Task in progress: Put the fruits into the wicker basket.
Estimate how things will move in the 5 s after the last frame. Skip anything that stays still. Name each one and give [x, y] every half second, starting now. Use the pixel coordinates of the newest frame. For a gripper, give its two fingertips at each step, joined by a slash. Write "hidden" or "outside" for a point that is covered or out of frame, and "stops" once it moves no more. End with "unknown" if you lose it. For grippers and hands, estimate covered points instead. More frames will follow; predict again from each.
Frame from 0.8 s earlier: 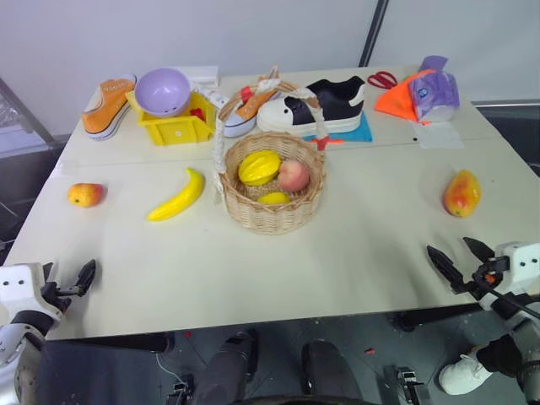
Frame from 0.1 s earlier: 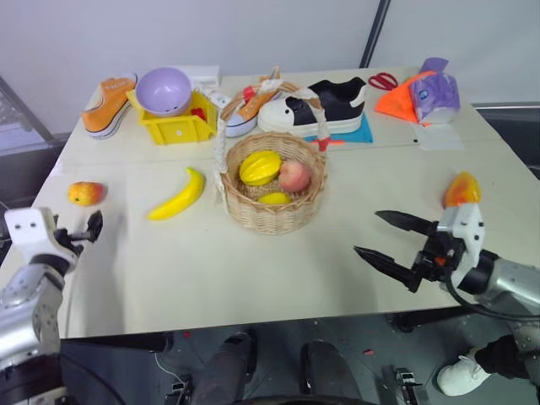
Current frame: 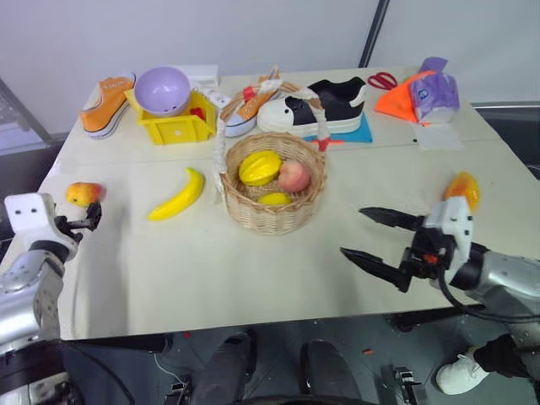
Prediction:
small red-yellow mango: [86, 195] [86, 195] [85, 190] [164, 179] [250, 176] [274, 184] [275, 188] [275, 188] [275, 188] [275, 188] hidden
yellow banana: [180, 197] [180, 197] [180, 197] [180, 197] [180, 197] [180, 197] [180, 197] [171, 193] [215, 198] [274, 182] [288, 185]
left gripper: [55, 203]/[98, 202] [59, 188]/[98, 186] [69, 182]/[98, 184] [153, 171]/[176, 187] [238, 160]/[262, 187] [201, 164]/[228, 189] [168, 178]/[194, 197] [164, 187]/[181, 199] [204, 197]/[212, 213] [262, 171]/[276, 189] [297, 183]/[311, 217]
right gripper: [340, 248]/[358, 210] [297, 237]/[317, 196] [280, 231]/[301, 190] [294, 222]/[317, 183] [302, 215]/[326, 178] [301, 213]/[324, 177] [297, 214]/[320, 178] [293, 220]/[316, 183] [290, 229]/[311, 188] [293, 229]/[314, 191] [380, 195]/[418, 178]

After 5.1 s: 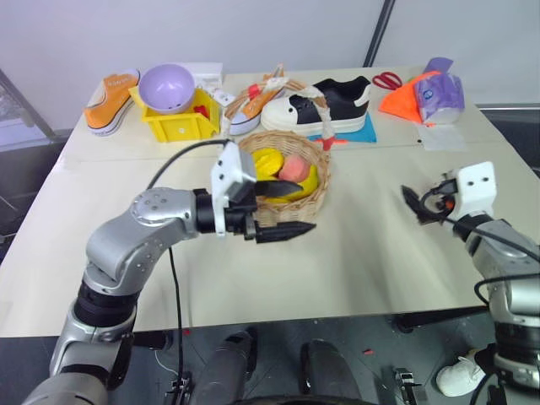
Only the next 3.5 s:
yellow banana: [289, 187] [284, 186] [280, 185] [276, 185] [278, 185] [279, 182] [371, 148] [410, 147]
large red-yellow mango: hidden hidden hidden [280, 149] [269, 159] [262, 162] [370, 128] [418, 133]
wicker basket: [273, 170] [273, 170] [273, 170] [273, 170] [273, 170] [273, 165] [384, 132] [431, 138]
pink peach: [292, 169] hidden hidden [292, 169] [292, 169] [291, 168] [398, 149] [444, 158]
left gripper: [303, 187]/[316, 225] [271, 184]/[287, 218] [240, 181]/[258, 210] [214, 178]/[235, 204] [233, 169]/[255, 196] [247, 166]/[269, 194] [254, 171]/[276, 198] [258, 169]/[280, 196]
right gripper: [402, 186]/[444, 175] [362, 185]/[397, 167] [321, 184]/[350, 159] [274, 169]/[297, 142] [292, 156]/[320, 131] [313, 138]/[334, 127] [436, 132]/[444, 120] [487, 145]/[495, 134]

